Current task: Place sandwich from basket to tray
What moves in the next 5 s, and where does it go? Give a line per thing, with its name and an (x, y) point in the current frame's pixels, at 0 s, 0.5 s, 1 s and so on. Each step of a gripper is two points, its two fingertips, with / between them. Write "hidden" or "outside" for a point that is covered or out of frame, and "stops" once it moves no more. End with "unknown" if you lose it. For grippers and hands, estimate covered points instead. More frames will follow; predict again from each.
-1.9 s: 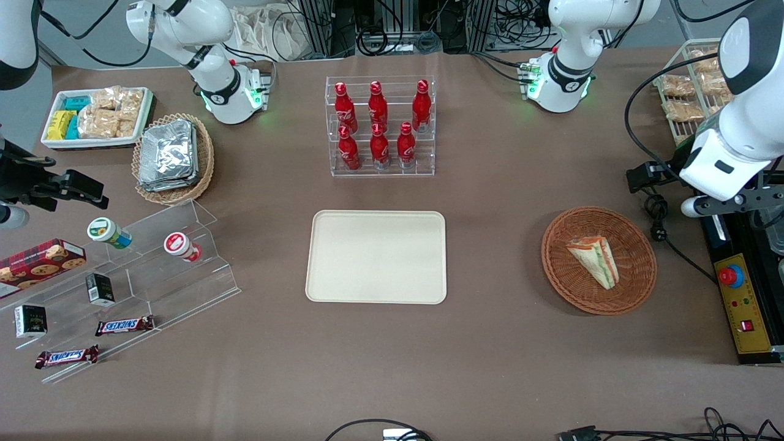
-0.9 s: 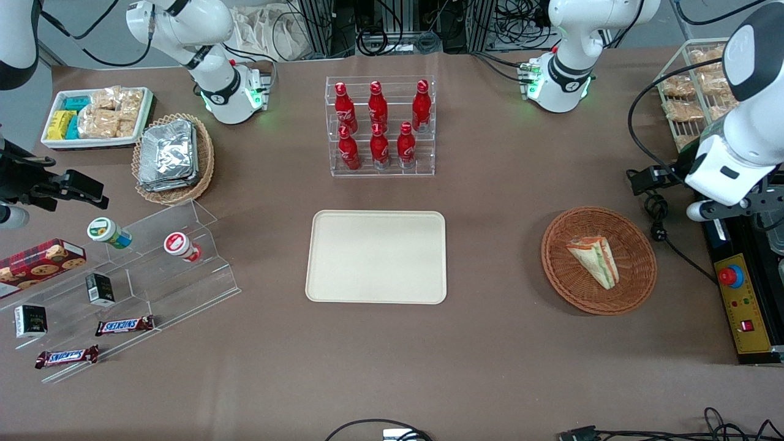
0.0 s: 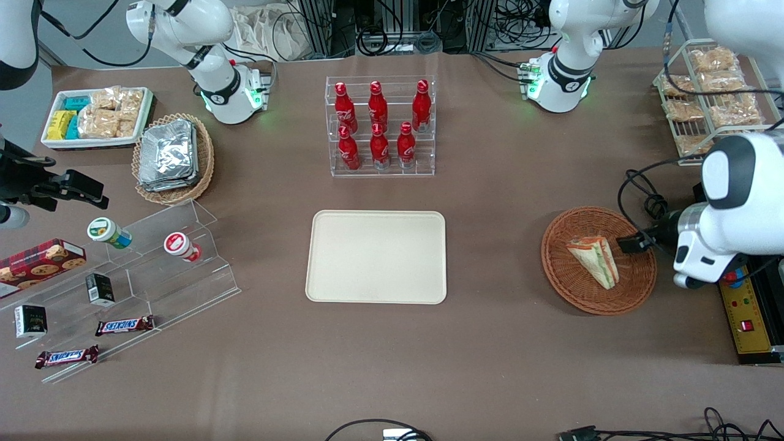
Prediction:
wrapped triangular sandwich: (595, 260) (595, 260) (595, 260) (595, 260) (595, 260) (587, 258) (547, 251) (496, 244) (466, 243) hidden hidden
gripper: (620, 240)/(653, 224) (607, 258)/(633, 239) (592, 269)/(616, 249) (586, 267)/(608, 249) (589, 265)/(595, 260) (587, 261)/(593, 258) (535, 255)/(542, 253) (488, 249)/(495, 249) (448, 248)/(454, 248) (422, 249)/(428, 249) (425, 244)/(431, 244)

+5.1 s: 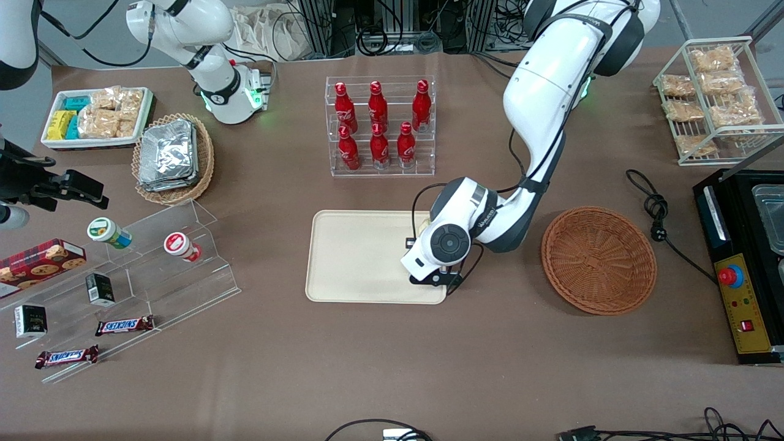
gripper: (425, 244)/(432, 244) (411, 248)/(441, 248) (437, 267)/(475, 265) (543, 245)/(590, 245) (642, 209)/(696, 205) (651, 207)/(704, 200) (652, 195)/(703, 188) (662, 184)/(710, 176) (655, 183)/(704, 175) (654, 183)/(702, 176) (655, 187)/(705, 183)

